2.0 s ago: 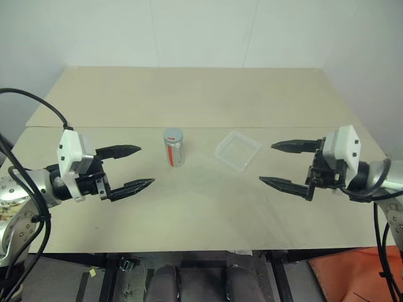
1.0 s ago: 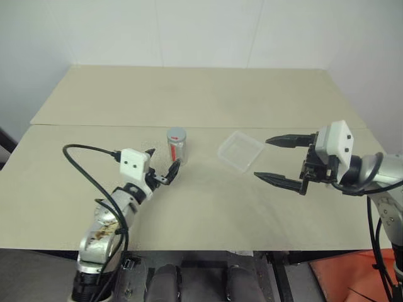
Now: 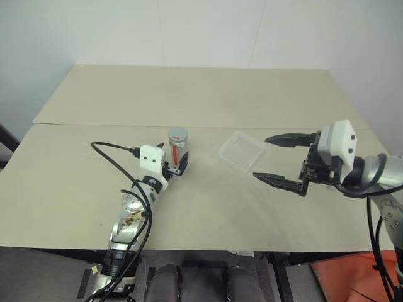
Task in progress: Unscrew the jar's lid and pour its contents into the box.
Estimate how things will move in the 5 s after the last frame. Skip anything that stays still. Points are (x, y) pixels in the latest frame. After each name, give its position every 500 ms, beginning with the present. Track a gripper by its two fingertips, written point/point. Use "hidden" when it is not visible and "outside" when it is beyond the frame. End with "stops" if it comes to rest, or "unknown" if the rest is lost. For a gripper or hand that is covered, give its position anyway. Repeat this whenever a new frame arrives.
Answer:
silver jar with red stripe: (179, 148) (179, 147) (181, 145) (173, 137) (197, 140) (202, 143) (202, 144) (203, 144) (202, 144) (202, 146) (203, 161)
gray lid with red arrow: (178, 134) (179, 134) (181, 131) (170, 119) (195, 122) (201, 125) (202, 126) (202, 126) (201, 126) (201, 128) (204, 144)
left gripper: (164, 143)/(188, 151) (169, 140)/(191, 146) (173, 141)/(188, 144) (166, 129)/(179, 138) (190, 133)/(201, 145) (195, 135)/(207, 148) (195, 135)/(207, 149) (196, 135)/(207, 149) (195, 136)/(207, 149) (195, 137)/(206, 151) (198, 150)/(206, 168)
right gripper: (264, 140)/(252, 174) (264, 141)/(253, 174) (263, 142)/(253, 176) (236, 113)/(221, 145) (195, 107)/(180, 131) (193, 111)/(178, 133) (193, 109)/(179, 133) (196, 108)/(181, 132) (195, 113)/(180, 136) (193, 115)/(180, 136) (190, 132)/(189, 154)

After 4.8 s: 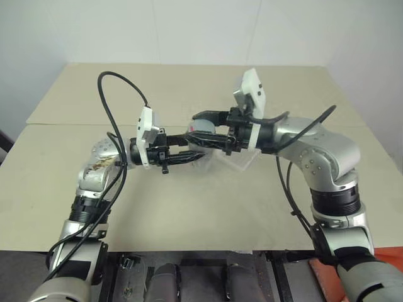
silver jar with red stripe: (201, 147) (205, 182) (203, 176) (202, 161) (200, 147) (198, 139) (196, 139) (189, 139) (187, 141) (191, 140) (194, 139)
gray lid with red arrow: (201, 130) (208, 165) (206, 158) (204, 144) (202, 129) (200, 121) (197, 122) (189, 122) (187, 123) (191, 122) (195, 121)
left gripper: (195, 139)/(205, 154) (201, 167)/(207, 189) (198, 161)/(204, 183) (196, 149)/(204, 167) (194, 138)/(205, 152) (192, 131)/(205, 142) (190, 132)/(202, 144) (183, 132)/(195, 143) (181, 133)/(193, 146) (185, 133)/(197, 145) (189, 132)/(200, 144)
right gripper: (192, 118)/(183, 136) (188, 154)/(200, 181) (181, 150)/(194, 187) (190, 132)/(189, 161) (198, 113)/(184, 136) (203, 103)/(181, 121) (203, 107)/(182, 126) (207, 112)/(187, 132) (217, 108)/(197, 127) (210, 108)/(192, 130) (198, 107)/(181, 130)

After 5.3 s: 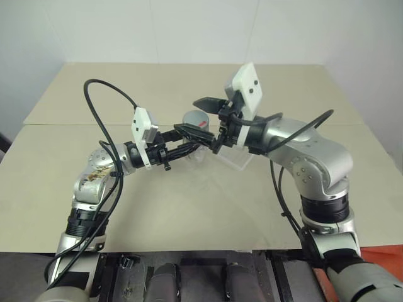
silver jar with red stripe: (195, 139) (193, 138) (190, 138) (184, 136) (186, 139) (187, 142) (188, 137) (195, 139) (195, 141) (193, 142) (193, 143)
gray lid with red arrow: (196, 121) (193, 120) (190, 120) (186, 118) (186, 121) (186, 124) (188, 119) (195, 121) (196, 123) (194, 125) (193, 126)
left gripper: (190, 132)/(201, 144) (187, 132)/(199, 143) (184, 131)/(196, 143) (179, 130)/(191, 141) (180, 132)/(192, 144) (181, 135)/(193, 147) (182, 131)/(194, 142) (189, 133)/(200, 145) (190, 134)/(201, 146) (187, 135)/(198, 147) (187, 136)/(198, 148)
right gripper: (193, 103)/(174, 126) (197, 105)/(178, 127) (200, 108)/(182, 129) (204, 109)/(186, 131) (215, 109)/(197, 130) (227, 108)/(208, 128) (214, 109)/(196, 131) (196, 106)/(176, 127) (197, 104)/(176, 125) (201, 109)/(179, 130) (205, 113)/(184, 134)

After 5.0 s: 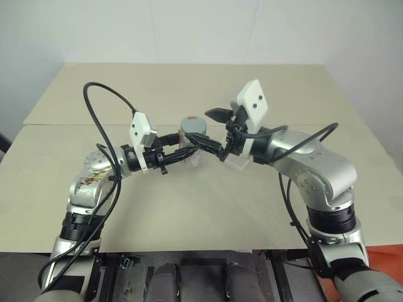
silver jar with red stripe: (193, 143) (187, 141) (188, 144) (191, 145) (195, 145) (196, 146) (196, 145) (191, 147) (186, 148) (182, 144) (185, 120)
gray lid with red arrow: (193, 126) (187, 123) (189, 126) (191, 127) (196, 127) (196, 127) (196, 127) (213, 119) (232, 110) (256, 111) (287, 151)
left gripper: (187, 136)/(198, 148) (181, 134)/(193, 146) (182, 137)/(194, 149) (185, 138)/(196, 150) (190, 138)/(201, 150) (190, 138)/(201, 150) (190, 138)/(201, 150) (186, 140)/(197, 153) (181, 142)/(191, 155) (177, 138)/(188, 151) (179, 115)/(192, 125)
right gripper: (205, 113)/(184, 134) (211, 113)/(190, 135) (227, 111)/(207, 130) (222, 113)/(204, 133) (203, 111)/(187, 133) (195, 112)/(180, 134) (192, 115)/(181, 132) (210, 107)/(198, 123) (229, 99)/(217, 113) (252, 103)/(240, 112) (285, 144)/(273, 147)

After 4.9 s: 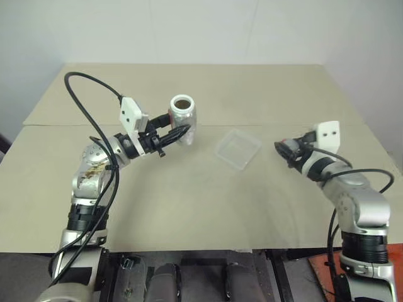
silver jar with red stripe: (183, 120) (191, 117) (213, 106) (254, 118) (233, 109) (210, 94) (191, 123) (188, 137) (187, 138) stops
gray lid with red arrow: (289, 147) (280, 165) (280, 164) (286, 167) (285, 166) (285, 166) (284, 166) (282, 165) stops
left gripper: (178, 116)/(191, 126) (184, 113)/(197, 123) (210, 98)/(214, 114) (258, 123)/(263, 120) (234, 113)/(239, 106) (209, 97)/(214, 84) (184, 121)/(197, 122) (180, 134)/(195, 136) (175, 142)/(198, 148) (168, 154)/(188, 169) (147, 136)/(159, 167)
right gripper: (285, 141)/(275, 143) (282, 155)/(266, 159) (281, 126)/(262, 144) (273, 134)/(258, 154) (274, 133)/(258, 152) (273, 133)/(258, 152) (266, 134)/(253, 156) (264, 136)/(251, 159) (264, 136)/(251, 159) (263, 143)/(250, 166) (267, 144)/(255, 167)

